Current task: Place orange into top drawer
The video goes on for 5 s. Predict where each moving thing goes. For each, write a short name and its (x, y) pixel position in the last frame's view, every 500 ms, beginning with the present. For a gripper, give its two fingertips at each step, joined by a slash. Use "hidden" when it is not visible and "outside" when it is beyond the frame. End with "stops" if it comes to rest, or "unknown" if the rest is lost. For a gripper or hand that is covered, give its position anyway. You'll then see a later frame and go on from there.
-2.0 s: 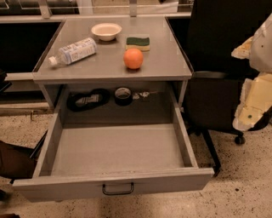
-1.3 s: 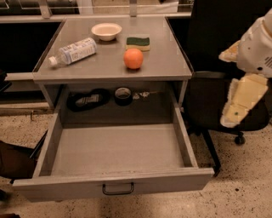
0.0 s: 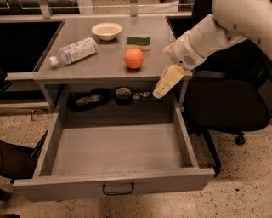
orange: (133, 59) (133, 59) (133, 59) (133, 59) (133, 59) (132, 58) (132, 58) (132, 58) (132, 58) (134, 58) (139, 59)
robot gripper: (156, 96)/(164, 50) (149, 82)/(160, 39) (146, 78)/(158, 38) (142, 74)/(154, 37) (135, 69)/(147, 34) (132, 70)/(144, 35) (132, 71)/(143, 36) (127, 71)/(139, 36) (124, 69)/(132, 42) (125, 66)/(130, 47) (129, 66)/(135, 46)

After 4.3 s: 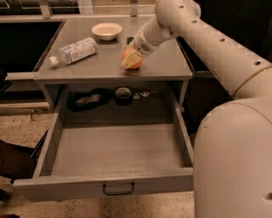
orange: (133, 58) (137, 59) (142, 59) (148, 71) (155, 94) (157, 106) (153, 110) (136, 125) (119, 135) (115, 131) (110, 126)
robot gripper: (124, 66)/(128, 48) (128, 66)/(133, 46) (131, 67)/(138, 44) (137, 79)/(145, 55) (144, 101)/(151, 79) (147, 114)/(153, 91) (143, 118)/(149, 96) (129, 136)/(130, 112) (113, 149)/(111, 123) (109, 143)/(108, 119) (105, 138)/(105, 115)

